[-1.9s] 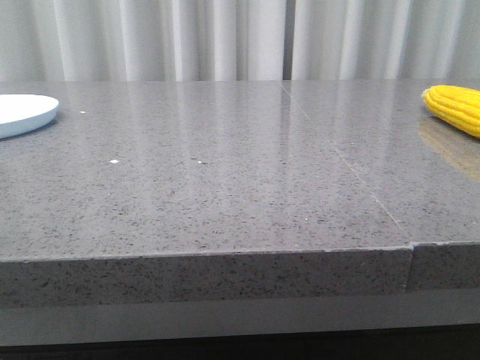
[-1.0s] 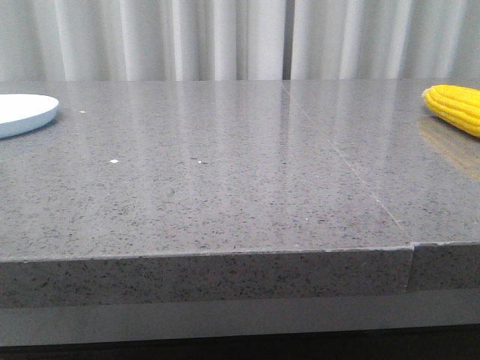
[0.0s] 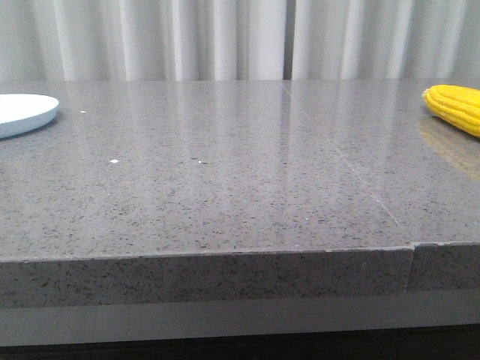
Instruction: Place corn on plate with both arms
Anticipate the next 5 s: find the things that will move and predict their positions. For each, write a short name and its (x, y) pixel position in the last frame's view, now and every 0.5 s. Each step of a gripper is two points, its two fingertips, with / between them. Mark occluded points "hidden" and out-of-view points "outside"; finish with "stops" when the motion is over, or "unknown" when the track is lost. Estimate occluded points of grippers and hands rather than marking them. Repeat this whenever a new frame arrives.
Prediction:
light blue plate: (23, 115) (23, 115) (23, 115) (23, 115) (23, 115) (23, 115) (25, 114) (53, 73) (110, 93) (167, 113) (212, 129)
robot's left gripper: outside outside outside outside outside outside outside outside (115, 22)/(116, 21) (155, 72)/(156, 72) (141, 66)/(169, 55)

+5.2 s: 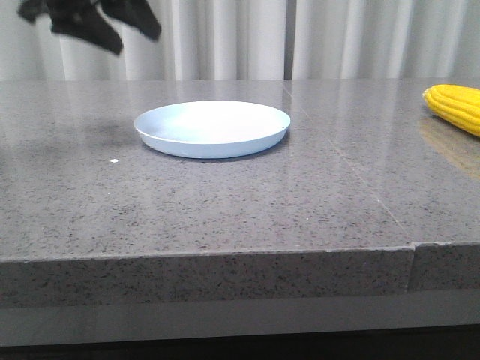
yellow corn cob: (457, 108) (457, 108) (457, 108) (457, 108) (457, 108) (444, 108) (362, 105) (279, 102) (226, 110) stops
robot's left gripper: (128, 12)/outside outside outside outside stops
robot's right gripper: outside outside outside outside (453, 86)/outside (451, 118)/outside (391, 42)/(423, 42) (232, 70)/(265, 75) (201, 116)/(236, 125) (197, 52)/(246, 68) outside

